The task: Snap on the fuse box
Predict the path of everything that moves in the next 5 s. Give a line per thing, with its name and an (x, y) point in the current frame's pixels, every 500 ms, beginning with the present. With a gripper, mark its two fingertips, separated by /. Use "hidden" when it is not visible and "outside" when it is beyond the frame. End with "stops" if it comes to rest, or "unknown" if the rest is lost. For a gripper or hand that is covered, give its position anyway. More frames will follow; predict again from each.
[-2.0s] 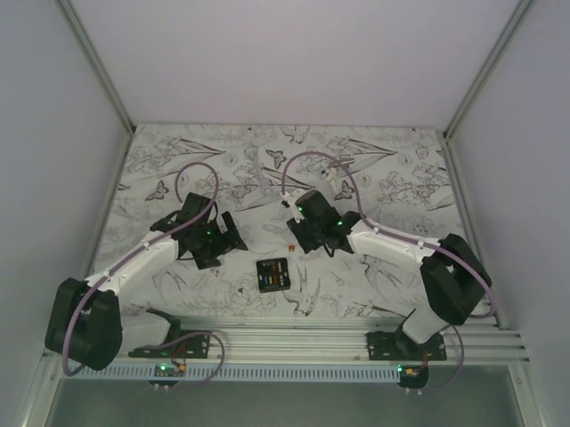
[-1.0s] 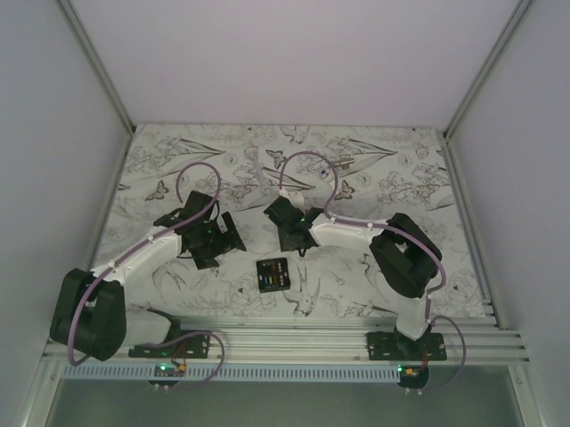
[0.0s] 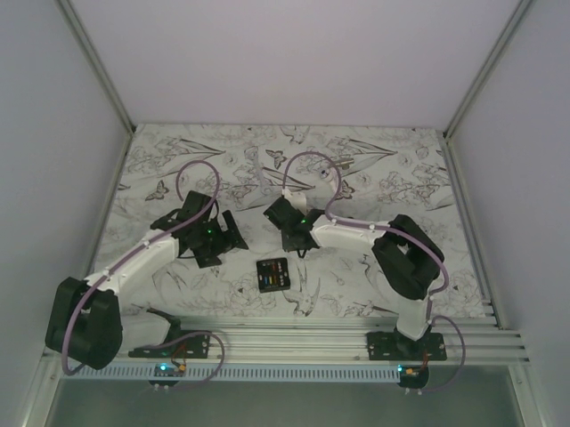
small orange fuse: hidden hidden hidden (293, 254) hidden hidden hidden hidden hidden (303, 279) hidden
robot's left gripper: (221, 262)/(247, 247) (225, 258)/(250, 244) (224, 259)/(250, 245) (224, 259)/(250, 245) (224, 259)/(249, 245) (223, 260)/(248, 246) (222, 261)/(248, 247) (222, 261)/(248, 247) (230, 254)/(254, 240) (233, 253)/(257, 239) (230, 256)/(254, 242)
robot's right gripper: (291, 245)/(295, 245) (286, 244)/(296, 243) (284, 245)/(295, 243) (301, 249)/(311, 246) (294, 252)/(306, 241) (291, 260)/(297, 248) (291, 259)/(295, 250) (291, 256)/(293, 251) (296, 247)/(297, 245) (297, 266)/(304, 258) (296, 282)/(305, 278)

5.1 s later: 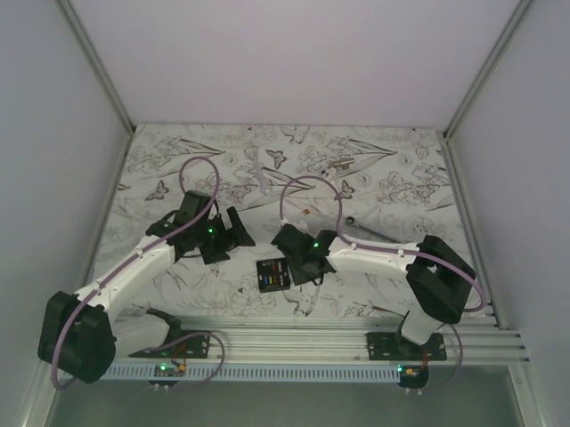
black fuse box: (273, 275) (273, 275) (273, 275) (273, 275) (273, 275) (273, 275) (273, 275) hidden hidden (282, 246) (282, 246)
robot's left gripper: (229, 257)/(254, 243) (227, 258)/(252, 246) (226, 260)/(251, 247) (226, 261)/(251, 248) (229, 261)/(254, 249) (242, 269)/(267, 263) (224, 284)/(251, 276) (211, 287)/(236, 272) (216, 285)/(242, 273) (245, 276)/(269, 278) (279, 272)/(298, 278)
robot's right gripper: (298, 281)/(305, 279) (300, 280)/(306, 278) (299, 280)/(306, 278) (304, 276)/(307, 275) (302, 258)/(304, 258) (310, 267)/(321, 264) (284, 286)/(305, 267) (267, 293)/(283, 269) (276, 262)/(292, 246) (306, 233)/(335, 224) (349, 237)/(380, 240)

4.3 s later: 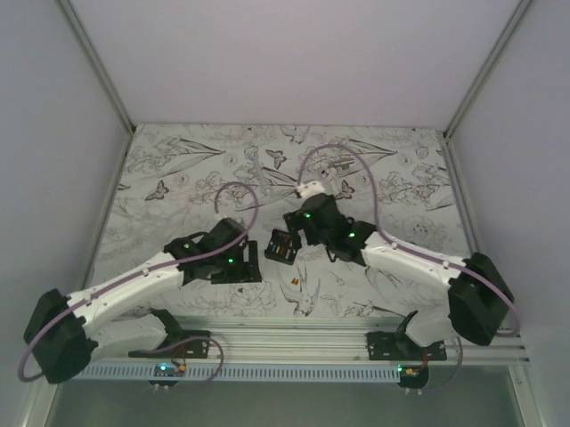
robot's left gripper: (235, 279)/(260, 278) (276, 271)/(296, 278) (287, 280)/(300, 285) (290, 281)/(300, 284) (291, 282)/(298, 284) (291, 282)/(300, 284) (293, 282)/(299, 284) (286, 267)/(292, 266) (283, 244)/(288, 240) (285, 237)/(289, 232) (287, 233)/(291, 228)
robot's right gripper: (293, 235)/(321, 222) (342, 238)/(373, 239) (357, 235)/(387, 241) (357, 235)/(388, 241) (358, 238)/(389, 243) (358, 240)/(388, 245) (355, 242)/(385, 247) (342, 241)/(369, 243) (318, 244)/(337, 241) (295, 239)/(308, 233) (289, 234)/(297, 230)

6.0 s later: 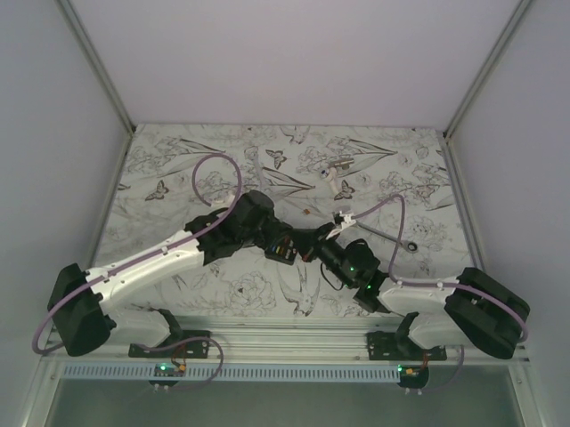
small orange fuse: hidden hidden (307, 257) (307, 257) hidden (300, 278) (300, 278) hidden hidden hidden hidden
robot's left gripper: (287, 233)/(290, 227) (256, 240)/(268, 227) (248, 256)/(267, 247) (242, 263)/(265, 254) (243, 266)/(266, 256) (245, 272)/(268, 264) (263, 274)/(284, 282) (289, 271)/(302, 281) (298, 275)/(306, 284) stops
robot's right gripper: (289, 230)/(289, 230) (301, 226)/(301, 226) (310, 245)/(315, 244) (305, 247)/(312, 245) (306, 255)/(309, 254) (301, 275)/(301, 275) (307, 269)/(314, 266) (337, 255)/(360, 255) (341, 252)/(369, 255) stops

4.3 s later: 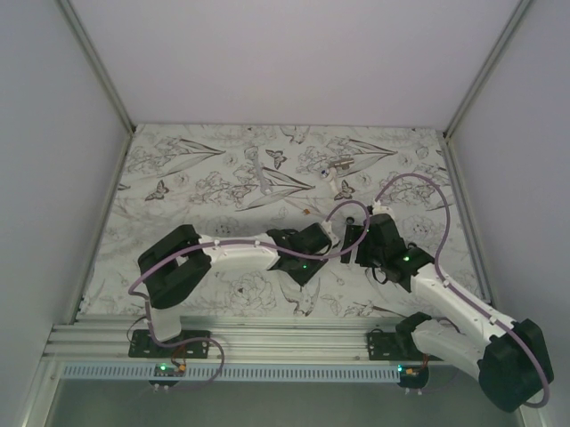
robot's left gripper: (301, 275)/(307, 282) (301, 276)/(307, 282) (299, 277)/(305, 284) (300, 278)/(306, 284) (301, 279)/(305, 283) (290, 247)/(296, 248) (278, 237)/(283, 234) (273, 232)/(276, 227) (272, 231)/(276, 226) (271, 230)/(275, 225) (256, 228)/(266, 222)
robot's right gripper: (341, 252)/(369, 255) (341, 252)/(369, 254) (342, 253)/(369, 255) (342, 253)/(370, 255) (342, 251)/(369, 254) (323, 249)/(345, 246) (296, 242)/(311, 232) (280, 239)/(291, 230) (274, 233)/(281, 227) (274, 229)/(274, 229) (282, 226)/(282, 226)

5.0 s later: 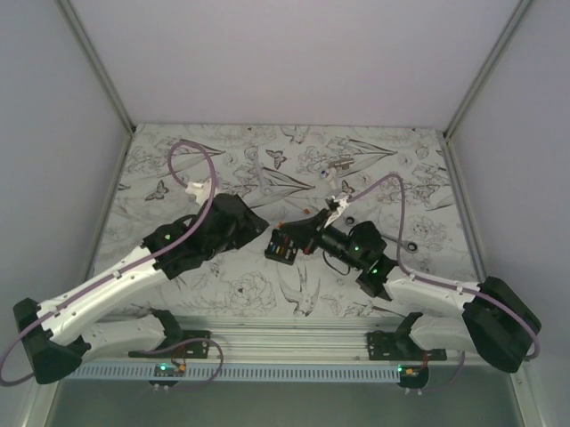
small orange fuse: (281, 225) (284, 233) (286, 238) (287, 242) (286, 243) (284, 245) (283, 247) (283, 247) (283, 247) (284, 247) (276, 248)
robot's left gripper: (257, 228)/(266, 222) (266, 225)/(280, 232) (281, 238)/(284, 242) (286, 245)/(288, 247) (289, 249)/(290, 251) (286, 251)/(286, 252) (277, 240)/(280, 243) (282, 239)/(285, 243) stops
robot's right gripper: (281, 226)/(281, 226) (286, 231)/(286, 231) (287, 243)/(287, 243) (289, 245)/(289, 245) (288, 245)/(288, 245) (286, 247)/(286, 247) stops

